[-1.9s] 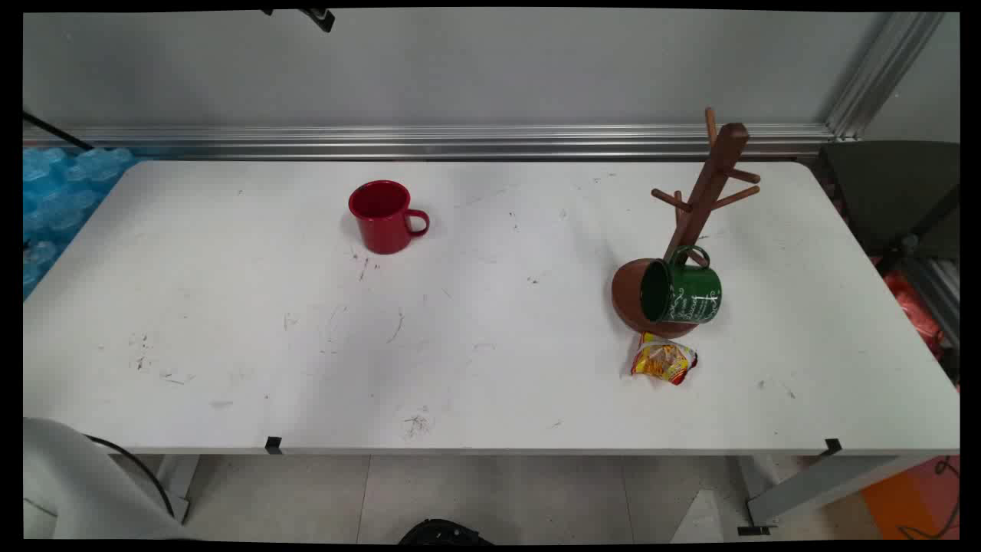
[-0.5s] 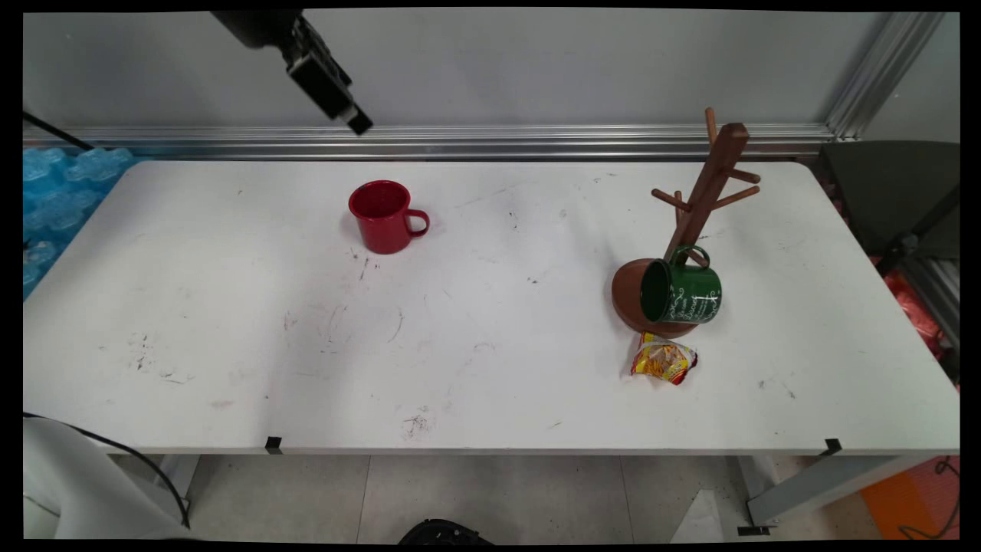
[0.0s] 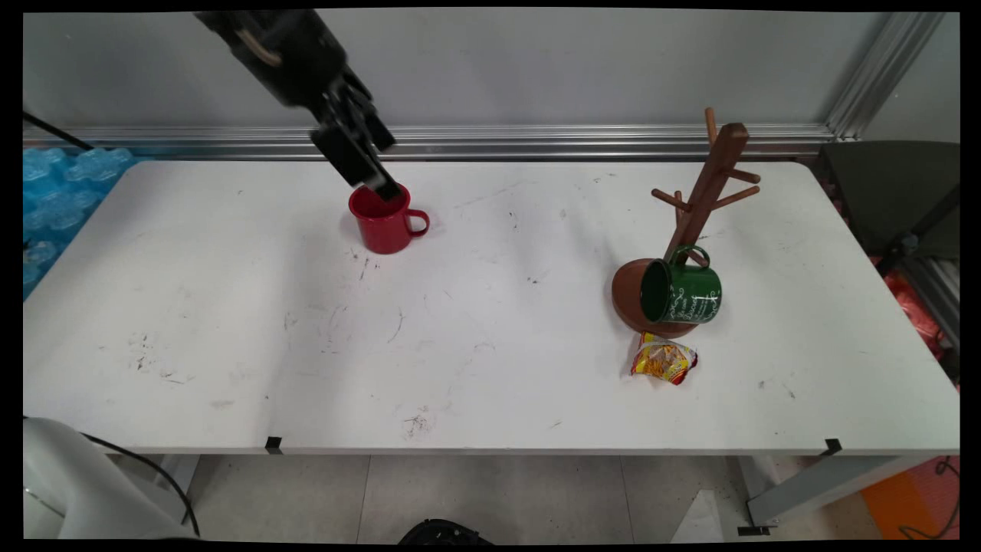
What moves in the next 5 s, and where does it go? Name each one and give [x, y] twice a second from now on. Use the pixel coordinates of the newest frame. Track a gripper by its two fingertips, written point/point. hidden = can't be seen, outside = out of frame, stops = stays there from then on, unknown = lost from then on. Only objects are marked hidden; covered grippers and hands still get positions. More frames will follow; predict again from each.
green mug: [682, 288] [682, 288] [682, 288] [682, 288] [682, 288] [683, 289] [684, 289] [685, 289] [685, 287] [687, 292] [697, 301]
robot gripper: [392, 196]/[389, 146] [468, 240]/[458, 189] [543, 284]/[527, 233] [606, 302]/[585, 259] [655, 313]/[632, 278] [675, 315]/[652, 285] [695, 318]/[672, 291] [707, 318]/[687, 297] [703, 315]/[691, 301] [703, 321]/[694, 309] [717, 327]/[706, 316]

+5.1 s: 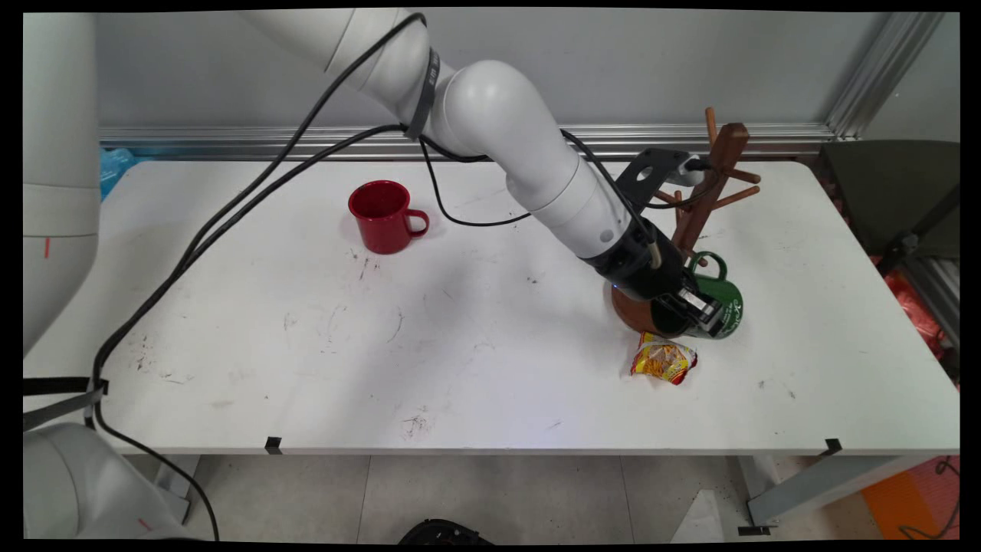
green mug: [699, 302] [683, 312] [667, 322] [600, 289] [538, 265] [478, 246] [430, 243] [401, 255] [388, 268] [382, 276] [382, 282]
robot gripper: [719, 328]/[708, 317] [703, 335]/[693, 324] [687, 342]/[677, 331] [613, 310]/[608, 301] [544, 289]/[540, 278] [477, 271]/[476, 259] [427, 270]/[427, 258] [396, 282]/[397, 270] [379, 293]/[381, 281] [369, 299]/[373, 286] [365, 305]/[371, 291]

